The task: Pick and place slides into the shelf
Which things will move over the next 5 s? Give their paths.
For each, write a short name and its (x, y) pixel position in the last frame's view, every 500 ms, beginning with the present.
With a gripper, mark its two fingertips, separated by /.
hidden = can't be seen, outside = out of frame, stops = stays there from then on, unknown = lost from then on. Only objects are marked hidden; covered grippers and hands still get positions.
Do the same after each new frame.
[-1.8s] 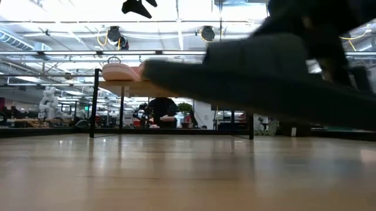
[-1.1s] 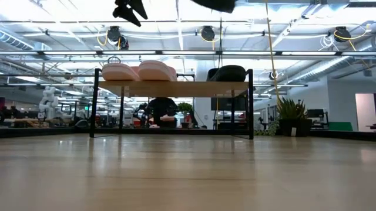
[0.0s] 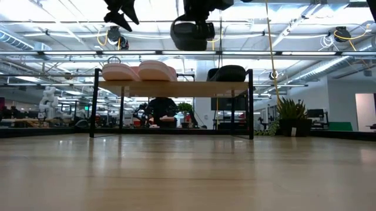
black slide sandal: (189, 34) (189, 27) (188, 19) (187, 16) (184, 15) (182, 16) (181, 16) (179, 16) (180, 17) (179, 17) (177, 18)
robot's left gripper: (133, 31)/(139, 24) (150, 16)/(153, 6) (152, 25)/(157, 12) (161, 16)/(165, 4) (166, 19)/(170, 6) (159, 7)/outside (166, 5)/outside (170, 18)/(174, 5) (173, 9)/(173, 8) stops
robot's right gripper: (188, 21)/(188, 21) (182, 16)/(183, 16) (188, 2)/(188, 2) outside (181, 0)/(181, 1) outside/(181, 0) outside/(180, 0) outside outside outside outside

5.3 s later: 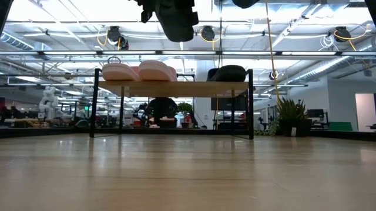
black slide sandal: (176, 19) (168, 24) (167, 20) (180, 21) (195, 33) (194, 55) (193, 69) (193, 70) (194, 71) stops
robot's left gripper: (170, 11)/(170, 10) (161, 20)/(161, 19) (159, 7)/(159, 6) (180, 30)/(180, 29) (192, 41)/(192, 40) (189, 61)/(189, 60) (188, 75)/(188, 73) (187, 78)/(187, 76) (190, 76)/(190, 75) (191, 84)/(191, 82) (188, 91)/(190, 87)

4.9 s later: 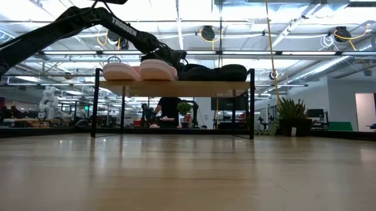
robot's left gripper: (189, 90)/(190, 86) (187, 94)/(190, 87) (184, 93)/(189, 83) (182, 94)/(189, 82) (183, 90)/(188, 80) (183, 83)/(187, 75) (183, 85)/(187, 79) (183, 84)/(187, 78) (179, 77)/(183, 70) (181, 79)/(185, 73) (179, 79)/(183, 74)

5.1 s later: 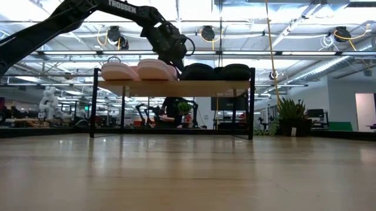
robot's left gripper: (180, 79)/(183, 74) (174, 56)/(177, 51) (183, 53)/(186, 48) (186, 72)/(190, 67) (194, 52)/(198, 46) (192, 74)/(197, 70) (189, 69)/(194, 64) (194, 52)/(198, 48) (190, 69)/(194, 65) (189, 56)/(194, 52) (140, 4)/outside

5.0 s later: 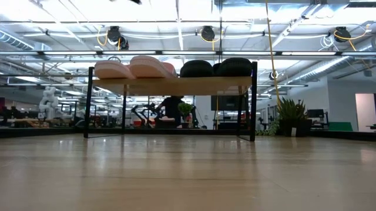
robot's left gripper: (140, 4)/outside outside (76, 18)/(77, 9) (95, 42)/(95, 33) (95, 52)/(95, 44) (91, 54)/(89, 45) (98, 63)/(96, 52) (97, 18)/(90, 6) (90, 19)/(81, 6) (78, 47)/(67, 37) (68, 55)/(55, 46)
robot's right gripper: outside outside (267, 7)/(271, 18) (275, 22)/(274, 36) (275, 41)/(273, 53) (279, 46)/(276, 59) (280, 47)/(277, 61) (280, 52)/(277, 65) (280, 52)/(277, 65) (281, 54)/(277, 66) (291, 64)/(283, 74)

